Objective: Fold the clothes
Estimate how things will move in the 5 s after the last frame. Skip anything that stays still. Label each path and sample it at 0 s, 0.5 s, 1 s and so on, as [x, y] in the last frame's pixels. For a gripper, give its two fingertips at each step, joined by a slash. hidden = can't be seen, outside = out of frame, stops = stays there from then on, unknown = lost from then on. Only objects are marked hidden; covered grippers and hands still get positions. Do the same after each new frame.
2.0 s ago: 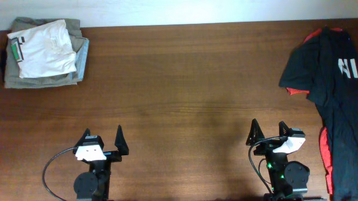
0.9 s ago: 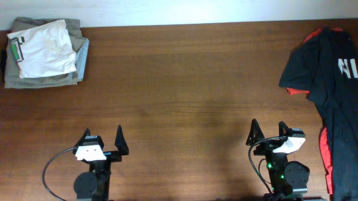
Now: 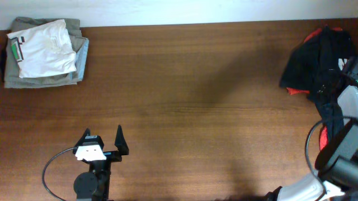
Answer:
dark green Nike T-shirt: [335, 98] [335, 98] [331, 99] [312, 104] [289, 109] [262, 114] [236, 119] [230, 120] [230, 120] [188, 120] [185, 121]
robot's left gripper: [89, 129]/[119, 126] [89, 129]/[119, 126] [89, 129]/[119, 126] [89, 129]/[119, 126] [89, 129]/[119, 126] [91, 129]/[120, 127] [110, 115]/[136, 115] [116, 138]/[135, 133] [126, 136]/[126, 136] [69, 133]/[69, 133] [72, 132]/[72, 132]
robot's right gripper: [327, 95]/[354, 107] [317, 95]/[331, 102] [322, 98]/[327, 100] [301, 50]/[301, 50] [120, 110]/[131, 105] [269, 49]/[298, 62] [286, 50]/[314, 65] [286, 50]/[314, 65] [286, 50]/[314, 65] [233, 60]/[258, 68] [240, 79]/[260, 87]

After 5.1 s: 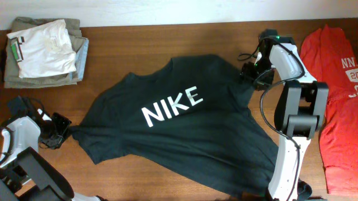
dark green Nike T-shirt: [185, 121] [183, 112] [183, 107] [185, 108] [185, 108] [185, 108] [199, 147] [197, 132] [185, 101] [185, 106] [185, 106]
robot's left gripper: [72, 132]/[72, 132] [89, 123]/[89, 123] [96, 121]/[96, 121] [98, 125]/[98, 125] [98, 125]/[98, 125] [98, 125]/[98, 125] [45, 108]/[45, 108] [12, 30]/[12, 30] [100, 24]/[114, 18] [65, 63]/[99, 50] [105, 181]/[132, 166]
robot's right gripper: [240, 82]/[257, 88] [212, 15]/[212, 15] [255, 15]/[280, 31] [246, 130]/[272, 138] [235, 161]/[249, 169] [242, 169]/[242, 169] [323, 107]/[323, 107] [323, 27]/[324, 27] [281, 28]/[306, 41] [291, 56]/[324, 74] [267, 105]/[296, 118]

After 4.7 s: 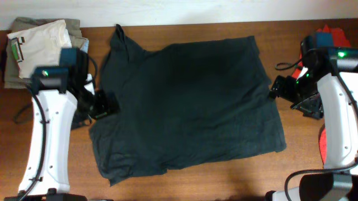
dark green Nike T-shirt: [185, 106] [185, 106] [185, 106] [184, 106] [184, 89] [182, 84] [181, 83] [179, 83] [180, 83] [176, 87] [168, 93]
robot's left gripper: [85, 119]/[115, 106] [108, 186]/[132, 170] [122, 181]/[122, 181] [122, 181]/[122, 181] [113, 118]/[113, 118] [109, 94]/[109, 94] [93, 106]/[112, 95] [112, 125]/[112, 125] [111, 120]/[111, 120] [99, 133]/[99, 133] [88, 138]/[105, 124]
robot's right gripper: [273, 100]/[303, 114] [265, 110]/[293, 123] [266, 132]/[288, 149] [276, 151]/[276, 151] [288, 121]/[288, 121] [265, 84]/[265, 84] [267, 69]/[288, 83] [260, 109]/[260, 109] [268, 112]/[268, 112] [270, 114]/[270, 114] [260, 97]/[282, 113]

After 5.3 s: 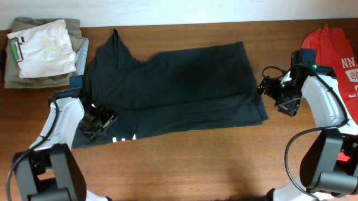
robot's left gripper: [102, 136]/[117, 121] [109, 134]/[115, 126] [112, 133]/[112, 133] [110, 99]/[110, 99] [98, 97]/[114, 85] [115, 111]/[128, 101] [116, 77]/[129, 67] [102, 116]/[122, 101] [100, 115]/[121, 100] [117, 124]/[121, 122] [101, 142]/[101, 142]
robot's right gripper: [256, 94]/[278, 109] [258, 93]/[280, 108] [259, 93]/[281, 108] [252, 94]/[274, 107] [248, 95]/[270, 107] [247, 97]/[270, 109] [247, 96]/[270, 109] [238, 93]/[250, 102] [237, 71]/[253, 83] [245, 114]/[247, 115] [271, 145]/[271, 145]

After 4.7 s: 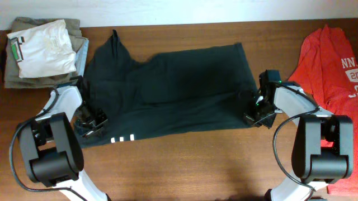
dark green Nike T-shirt: [167, 94] [172, 97] [174, 104] [175, 113] [175, 113] [175, 113] [175, 113] [175, 113] [178, 113] [179, 121] [179, 127]
robot's left gripper: [103, 135]/[105, 134] [96, 132]/[99, 129] [115, 132]/[115, 132] [97, 149]/[104, 142] [122, 78]/[143, 69] [131, 77]/[134, 75] [130, 76]/[131, 76] [131, 76]/[131, 76] [127, 73]/[127, 73] [119, 102]/[119, 102] [119, 127]/[120, 127]
robot's right gripper: [248, 123]/[249, 124] [286, 133]/[287, 134] [249, 126]/[249, 126] [281, 142]/[284, 145] [257, 87]/[282, 99] [255, 74]/[279, 85] [233, 60]/[255, 64] [240, 62]/[257, 66] [260, 70]/[261, 70] [267, 83]/[267, 83] [269, 109]/[269, 110]

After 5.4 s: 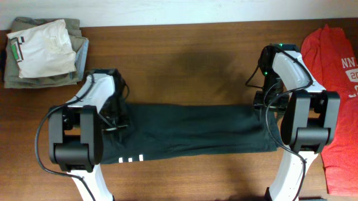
dark green Nike T-shirt: [179, 130] [179, 130] [178, 130] [178, 130] [178, 131] [179, 132] [179, 132] [158, 128] [148, 128] [160, 127] [175, 126]
robot's left gripper: [114, 143]/[121, 141] [100, 107]/[127, 100] [110, 105]/[125, 102] [117, 104]/[117, 104] [93, 133]/[93, 133] [107, 116]/[107, 116] [114, 135]/[114, 135] [94, 130]/[94, 130] [68, 126]/[82, 108] [67, 113]/[88, 96] [67, 113]/[88, 96]
robot's right gripper: [261, 120]/[275, 123] [254, 114]/[280, 119] [254, 112]/[279, 117] [254, 112]/[279, 116] [253, 111]/[278, 116] [264, 111]/[271, 112] [250, 129]/[250, 129] [241, 118]/[241, 118] [238, 103]/[260, 109] [227, 125]/[228, 125] [231, 111]/[231, 111]

